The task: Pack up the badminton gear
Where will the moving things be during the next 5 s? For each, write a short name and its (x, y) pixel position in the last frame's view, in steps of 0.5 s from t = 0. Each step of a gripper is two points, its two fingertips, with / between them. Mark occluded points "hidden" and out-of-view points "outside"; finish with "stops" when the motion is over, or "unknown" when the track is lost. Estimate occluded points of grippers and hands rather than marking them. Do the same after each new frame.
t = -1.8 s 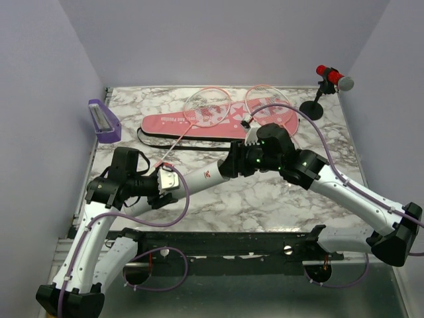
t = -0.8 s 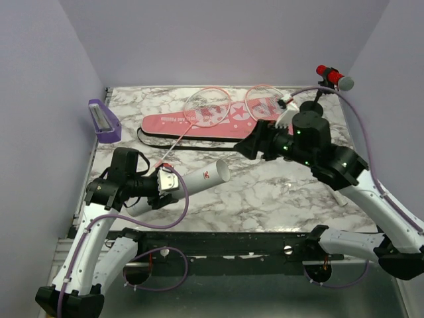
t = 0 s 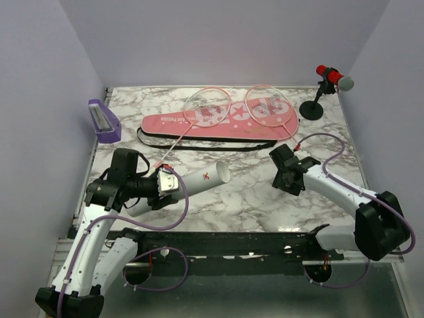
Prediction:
white shuttlecock: hidden hidden hidden (262, 146) (247, 150) (237, 158) hidden hidden hidden hidden hidden
robot's right gripper: (279, 187)/(290, 191) (276, 184)/(285, 188) (278, 183)/(278, 183) (258, 147)/(258, 147) (243, 154)/(243, 154) (236, 160)/(236, 160) (228, 162)/(228, 162) (226, 161)/(226, 161) (226, 160)/(226, 160) (226, 162)/(226, 162) (225, 164)/(225, 164)

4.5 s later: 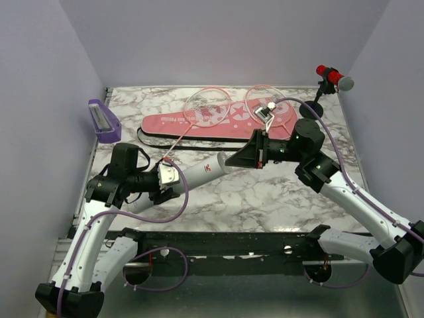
white shuttlecock tube: (180, 184) (180, 184) (180, 184) (179, 185) (178, 187) (177, 188) (177, 188) (177, 189) (177, 188) (177, 187) (170, 180)
robot's left gripper: (178, 177)/(180, 195) (177, 178)/(180, 195) (177, 178)/(180, 196) (177, 179)/(180, 196) (175, 182)/(178, 199) (174, 184)/(177, 201) (175, 183)/(178, 200) (173, 186)/(176, 203) (173, 187)/(175, 203) (175, 183)/(178, 200) (172, 173)/(177, 189)
robot's right gripper: (226, 162)/(226, 162) (225, 164)/(225, 164) (223, 165)/(224, 164) (222, 164)/(222, 164) (218, 167)/(218, 166) (214, 165)/(215, 164) (212, 161)/(214, 160) (206, 165)/(208, 164) (205, 165)/(209, 163) (212, 168)/(216, 166) (216, 154)/(223, 153)

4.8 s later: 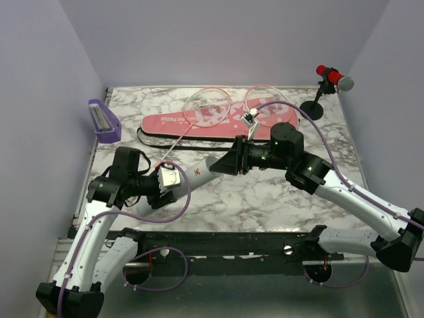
white shuttlecock tube: (177, 187) (163, 172) (149, 157) (138, 145) (134, 148) (126, 160) (115, 176) (115, 180) (113, 182) stops
robot's left gripper: (174, 183)/(177, 200) (160, 157)/(168, 171) (135, 131)/(146, 141) (135, 139)/(146, 146) (132, 143)/(144, 149) (119, 151)/(132, 156) (110, 170)/(123, 175) (106, 172)/(126, 180) (151, 146)/(167, 161) (162, 143)/(177, 155) (163, 145)/(177, 157)
robot's right gripper: (210, 168)/(214, 166) (230, 133)/(241, 133) (246, 135)/(259, 138) (253, 134)/(266, 138) (257, 143)/(270, 148) (257, 146)/(269, 150) (257, 146)/(269, 150) (262, 141)/(275, 147) (267, 138)/(281, 143) (291, 137)/(303, 142) (295, 145)/(300, 147)

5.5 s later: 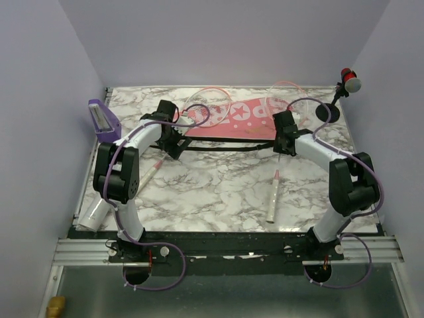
pink badminton racket: (280, 151) (268, 168) (269, 180) (274, 191) stops
robot's left gripper: (164, 147)/(178, 158) (165, 146)/(178, 158) (164, 147)/(178, 159) (165, 147)/(178, 158) (169, 142)/(180, 151) (164, 150)/(178, 159) (136, 126)/(155, 132) (133, 136)/(151, 141) (131, 136)/(149, 142) stops
robot's right gripper: (281, 150)/(281, 150) (270, 168)/(270, 168) (272, 184)/(272, 184) (266, 181)/(272, 190) (262, 162)/(270, 172) (258, 152)/(267, 161) (186, 133)/(199, 139) (174, 145)/(187, 150) (171, 149)/(180, 152) (172, 154)/(176, 155) (158, 144)/(159, 144)

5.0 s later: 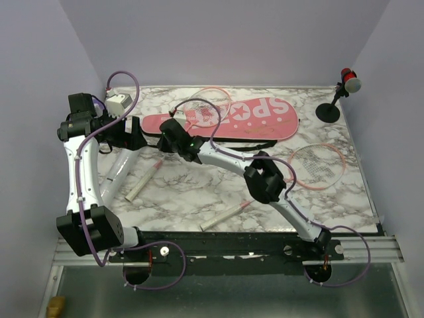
pink badminton racket: (176, 143) (183, 148) (199, 156) (203, 158) (203, 158) (203, 158) (229, 157) (258, 184) (267, 192) (271, 195) (273, 194)
robot's left gripper: (128, 137)/(146, 142) (128, 137)/(146, 142) (130, 137)/(148, 142) (135, 134)/(153, 140) (133, 133)/(151, 140) (132, 134)/(151, 142) (153, 127)/(169, 140) (184, 120)/(189, 138) (200, 125)/(200, 143) (205, 124)/(204, 142) (207, 130)/(206, 136)
robot's right gripper: (159, 145)/(160, 145) (170, 150)/(171, 150) (189, 161)/(192, 161) (191, 148)/(201, 150) (200, 154)/(208, 155) (205, 153)/(205, 153) (232, 146)/(232, 146) (259, 174)/(259, 174) (273, 187)/(273, 187) (276, 188)/(276, 188) (277, 188)/(277, 188)

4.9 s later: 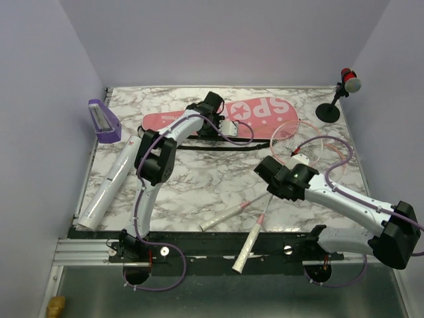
pink badminton racket: (272, 194) (274, 194) (274, 196) (276, 200) (279, 204) (281, 204) (281, 203) (281, 203) (274, 204) (278, 214) (276, 215)
pink racket bag: (223, 121) (225, 119) (225, 119) (225, 119) (225, 119) (224, 117) (223, 116) (221, 114) (213, 117) (216, 121) (217, 124)
robot's left gripper: (206, 127)/(205, 138) (208, 129)/(208, 129) (203, 119)/(204, 128) (208, 125)/(207, 139) (212, 124)/(209, 138) (214, 126)/(213, 131) (212, 127)/(212, 127) (211, 105)/(211, 105) (206, 108)/(206, 108) (211, 120)/(211, 120) (208, 116)/(208, 116)
robot's right gripper: (276, 188)/(276, 188) (278, 188)/(278, 188) (277, 188)/(277, 188) (279, 193)/(279, 193) (283, 195)/(283, 195) (285, 194)/(285, 194) (286, 194)/(286, 194) (284, 193)/(284, 193) (272, 191)/(272, 191) (272, 199)/(272, 199) (267, 200)/(267, 200)

